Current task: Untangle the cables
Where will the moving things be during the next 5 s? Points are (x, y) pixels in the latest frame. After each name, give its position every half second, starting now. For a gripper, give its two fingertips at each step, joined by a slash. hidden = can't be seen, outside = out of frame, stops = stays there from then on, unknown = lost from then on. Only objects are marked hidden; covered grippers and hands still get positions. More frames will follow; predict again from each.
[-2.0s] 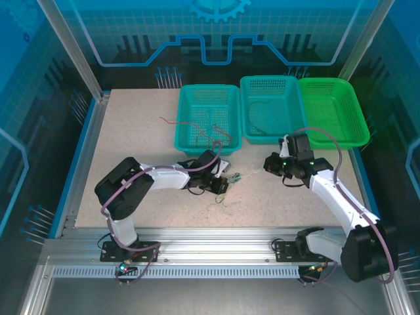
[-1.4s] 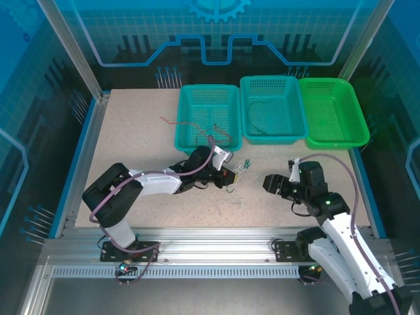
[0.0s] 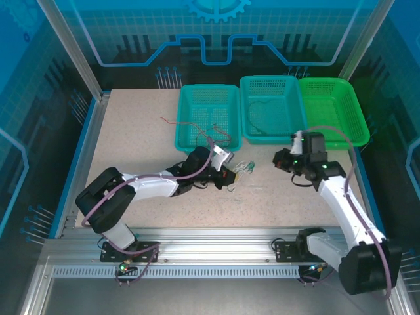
green cable: (246, 170) (235, 177) (235, 176) (238, 172) (242, 169) (268, 163) (270, 159) (260, 159) (259, 158) (281, 147) (313, 128)
white cable: (241, 171) (234, 177) (234, 177) (237, 176) (238, 178) (241, 175) (252, 175) (249, 177) (248, 178) (238, 170) (213, 183)
white cable: (240, 173) (233, 180) (233, 180) (236, 179) (238, 182) (245, 181) (259, 181) (255, 182) (253, 182) (236, 177) (219, 189)
white cable: (240, 169) (232, 177) (232, 177) (235, 177) (236, 179) (243, 178) (254, 177) (248, 179) (246, 179) (234, 174) (214, 187)
robot's left gripper: (237, 176)/(237, 176) (229, 183)/(229, 184) (230, 182)/(231, 183) (233, 181)/(234, 181) (230, 180)/(231, 180) (224, 184)/(224, 184) (217, 183)/(221, 185) (229, 174)/(237, 185) (244, 180)/(245, 181) (229, 183)/(230, 183) (212, 188)/(213, 188)
robot's right gripper: (274, 158)/(274, 158) (274, 151)/(280, 154) (243, 173)/(250, 176) (242, 172)/(243, 173) (250, 168)/(250, 168) (280, 161)/(280, 161) (281, 155)/(281, 156) (267, 154)/(267, 154) (265, 150)/(265, 150) (303, 136)/(303, 137) (319, 134)/(319, 134)

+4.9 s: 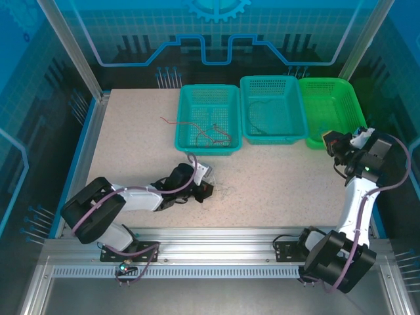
green cable: (320, 130) (284, 119) (270, 114) stops
white cable: (213, 182) (215, 188) (210, 187) (207, 186) (208, 186) (209, 187) (208, 188) (209, 185) (208, 179) (207, 174) (203, 173)
white cable: (218, 188) (222, 192) (219, 195) (215, 196) (215, 196) (215, 196) (215, 196) (217, 195) (235, 189) (257, 183) (266, 182)
white cable: (214, 186) (214, 192) (210, 192) (207, 190) (207, 191) (208, 191) (207, 192) (209, 190) (226, 184) (246, 177) (254, 175)
robot's left gripper: (213, 188)/(213, 188) (212, 185)/(217, 188) (195, 177)/(206, 181) (190, 178)/(202, 176) (202, 174)/(215, 176) (213, 177)/(213, 177) (214, 175)/(215, 175) (206, 167)/(207, 167) (204, 168)/(204, 168) (164, 165)/(164, 165) (149, 174)/(149, 174)
robot's right gripper: (323, 135)/(323, 135) (289, 118)/(289, 118) (277, 99)/(284, 106) (261, 131)/(272, 133) (247, 167)/(258, 166) (227, 182)/(239, 178) (214, 192)/(221, 189) (224, 183)/(227, 182) (216, 190)/(223, 188) (264, 173)/(264, 174) (284, 180)/(284, 180)

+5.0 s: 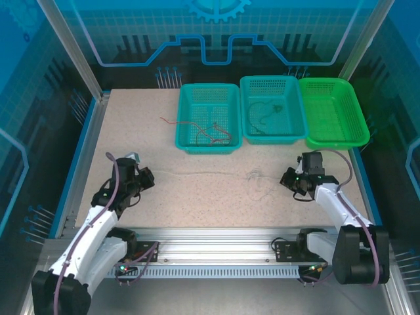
white cable: (203, 173) (199, 175) (196, 179) (211, 170) (212, 165) (222, 157) (254, 147) (286, 136) (318, 125) stops
white cable: (266, 182) (253, 186) (253, 186) (253, 186) (253, 186) (241, 186) (239, 186) (236, 186) stops
white cable: (254, 175) (239, 182) (236, 182) (236, 182) (236, 182) (224, 185) (222, 186) (220, 188) stops
robot's left gripper: (149, 174)/(149, 174) (157, 168)/(158, 168) (161, 167)/(161, 167) (154, 168)/(160, 167) (163, 161)/(175, 159) (219, 170)/(229, 177) (215, 176)/(223, 175) (201, 158)/(219, 161) (187, 155)/(207, 161) (185, 160)/(204, 165) (184, 162)/(204, 166)
robot's right gripper: (284, 180)/(284, 180) (248, 170)/(261, 169) (215, 181)/(226, 173) (213, 175)/(214, 175) (209, 146)/(209, 146) (206, 134)/(206, 134) (248, 108)/(249, 108) (290, 119)/(290, 119) (330, 104)/(330, 104) (341, 90)/(341, 90) (341, 100)/(341, 101)

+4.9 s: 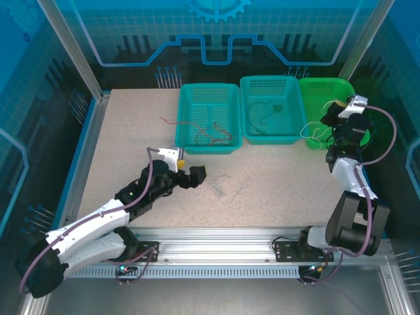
white cable: (233, 186) (233, 186) (233, 186) (233, 186) (231, 187) (229, 186) (226, 184) (221, 184) (215, 184) (270, 163) (302, 134)
white cable: (217, 189) (217, 189) (217, 189) (217, 189) (216, 191) (212, 193) (201, 194) (196, 194) (189, 192) (171, 188) (185, 179)
robot's left gripper: (185, 162)/(204, 167) (184, 163)/(203, 167) (186, 167)/(206, 170) (201, 174)/(213, 174) (207, 184)/(208, 184) (207, 186)/(207, 186) (195, 184)/(195, 184) (191, 184)/(191, 184) (182, 182)/(182, 182) (160, 184)/(160, 184) (181, 174)/(181, 174)
robot's right gripper: (336, 102)/(336, 102) (339, 91)/(341, 92) (320, 97)/(331, 104) (272, 131)/(284, 133) (230, 179)/(240, 178) (214, 182)/(223, 182) (237, 179)/(238, 179) (214, 178)/(224, 171) (214, 177)/(214, 177) (279, 157)/(279, 157) (320, 126)/(320, 126)

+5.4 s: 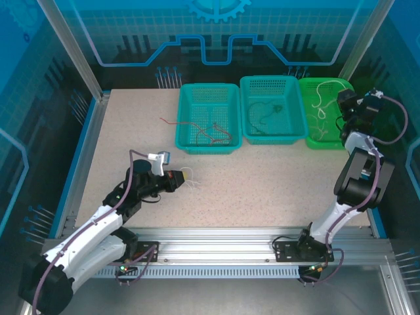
white cable: (325, 98) (325, 110) (326, 117) stops
white cable: (190, 179) (196, 174) (206, 168) (215, 164) (224, 157) (264, 125) (293, 110) (303, 114) (313, 117) stops
robot's left gripper: (185, 174)/(186, 174) (189, 172)/(189, 172) (203, 161)/(203, 161) (214, 161)/(214, 161) (212, 160)/(217, 162) (216, 163)/(223, 167) (217, 162)/(228, 170) (185, 154)/(204, 159) (135, 157)/(159, 152) (131, 154)/(155, 152) (133, 150)/(154, 148)
robot's right gripper: (342, 91)/(343, 93) (332, 99)/(339, 107) (261, 135)/(270, 134) (220, 173)/(227, 169) (225, 166)/(225, 166) (270, 133)/(271, 133) (318, 106)/(318, 106) (319, 116)/(326, 123) (290, 149)/(304, 152) (281, 151)/(297, 151) (275, 148)/(297, 147)

